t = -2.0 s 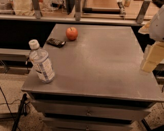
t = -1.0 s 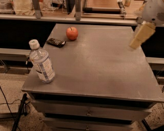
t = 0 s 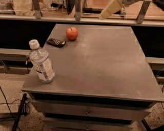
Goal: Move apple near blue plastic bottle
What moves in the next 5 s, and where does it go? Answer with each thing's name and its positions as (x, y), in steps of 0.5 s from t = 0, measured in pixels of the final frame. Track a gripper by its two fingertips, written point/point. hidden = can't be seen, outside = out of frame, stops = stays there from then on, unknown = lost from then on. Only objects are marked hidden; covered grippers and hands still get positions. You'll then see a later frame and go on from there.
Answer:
gripper with yellow fingers: (101, 18)/(113, 0) (101, 17)/(112, 1) (93, 18)/(102, 2) (83, 19)/(91, 6) (75, 25)/(82, 14) (69, 31)/(75, 20) (66, 37)/(71, 25) (64, 39)/(70, 27) (63, 39)/(69, 28) (66, 36)/(69, 30) (68, 35)/(70, 29)

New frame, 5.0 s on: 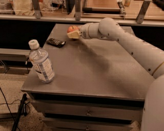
red apple: (73, 32) (84, 26) (87, 24) (85, 29) (83, 41) (78, 52) (72, 60) (69, 64) (67, 67) (66, 67) (65, 66)
gripper with yellow fingers: (68, 35)/(70, 29) (78, 29)/(81, 22) (81, 27)/(84, 20) (80, 34)/(83, 24) (79, 48)/(83, 35) (75, 60)/(77, 43) (70, 69)/(71, 51) (67, 73)/(67, 55) (65, 75)/(65, 58) (64, 75)/(64, 58) (63, 74)/(64, 57)

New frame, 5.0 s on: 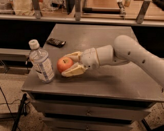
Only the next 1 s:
gripper with yellow fingers: (63, 74)/(64, 57) (67, 81)/(69, 51) (73, 82)/(75, 47)

